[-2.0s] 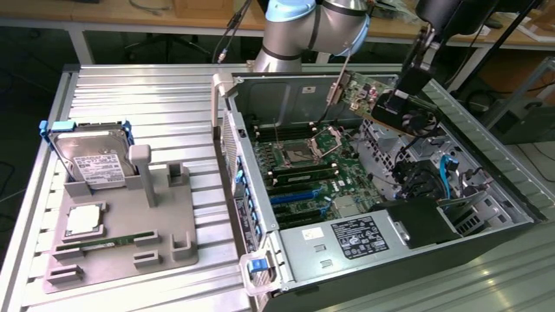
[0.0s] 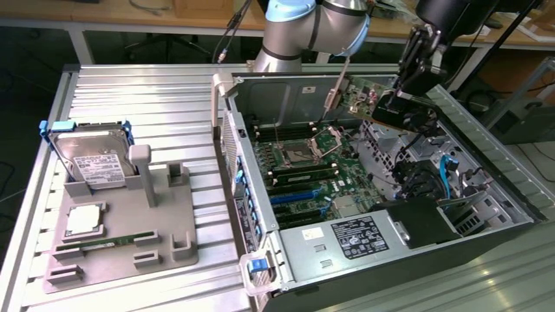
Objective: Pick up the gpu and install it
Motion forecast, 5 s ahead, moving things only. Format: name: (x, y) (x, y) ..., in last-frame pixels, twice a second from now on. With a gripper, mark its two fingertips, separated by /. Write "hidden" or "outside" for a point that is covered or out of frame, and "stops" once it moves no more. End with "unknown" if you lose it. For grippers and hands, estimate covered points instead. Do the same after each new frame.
graphics card: (383, 102) (383, 102) (383, 103) (382, 103) (382, 103) (382, 103) (382, 104) (380, 105) (378, 108) (373, 111) (368, 114)
robot gripper: (394, 107)/(395, 102) (394, 107)/(395, 102) (394, 107)/(395, 102) (395, 107)/(395, 102) (395, 107)/(395, 102) (395, 107)/(395, 102) (395, 107)/(394, 102) (393, 108)/(392, 103) (391, 111)/(388, 105) (387, 113)/(384, 108) (382, 116)/(379, 111)

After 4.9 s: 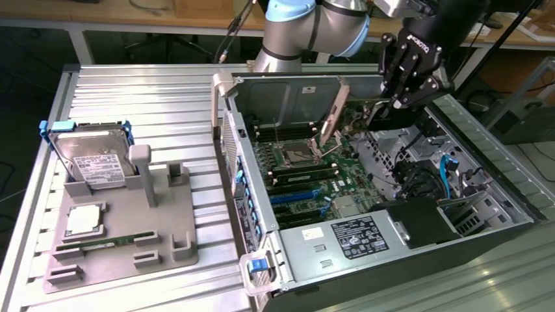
graphics card: (369, 114) (363, 117) (359, 119) (356, 121) (353, 123) (350, 125) (347, 127) (346, 128) (344, 130) (342, 132) (340, 133)
robot gripper: (383, 115)/(381, 110) (377, 119)/(374, 113) (372, 121)/(369, 116) (369, 123)/(366, 118) (365, 125)/(363, 120) (362, 127)/(360, 122) (360, 129)/(357, 124) (358, 131)/(355, 126) (356, 133)/(353, 127) (354, 134)/(351, 129) (352, 136)/(349, 131)

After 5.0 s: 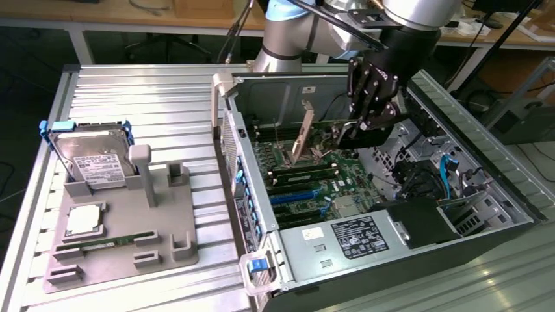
graphics card: (340, 133) (338, 135) (337, 136) (335, 138) (334, 139) (332, 140) (331, 142) (328, 144) (326, 145) (324, 147) (322, 149)
robot gripper: (352, 136)/(349, 131) (350, 138)/(348, 133) (349, 139)/(346, 134) (347, 141)/(345, 135) (345, 142)/(343, 137) (344, 144)/(341, 138) (341, 145)/(339, 140) (339, 147)/(336, 142) (336, 149)/(334, 144) (334, 151)/(332, 145) (332, 152)/(330, 147)

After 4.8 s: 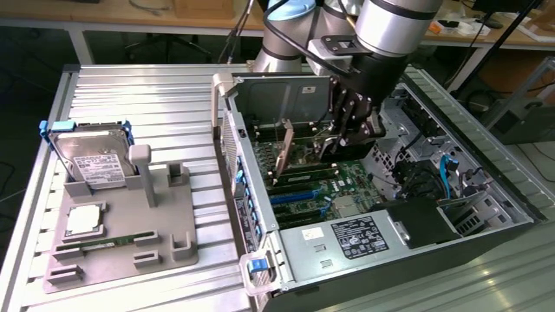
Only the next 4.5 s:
graphics card: (323, 148) (321, 149) (320, 151) (318, 152) (317, 153) (316, 154) (315, 155) stops
robot gripper: (333, 152)/(330, 146) (331, 154)/(329, 148) (329, 155)/(327, 150) (328, 156)/(325, 151) (327, 157)/(324, 152) (326, 158)/(323, 153) (325, 160)/(322, 155) (324, 161)/(321, 156) stops

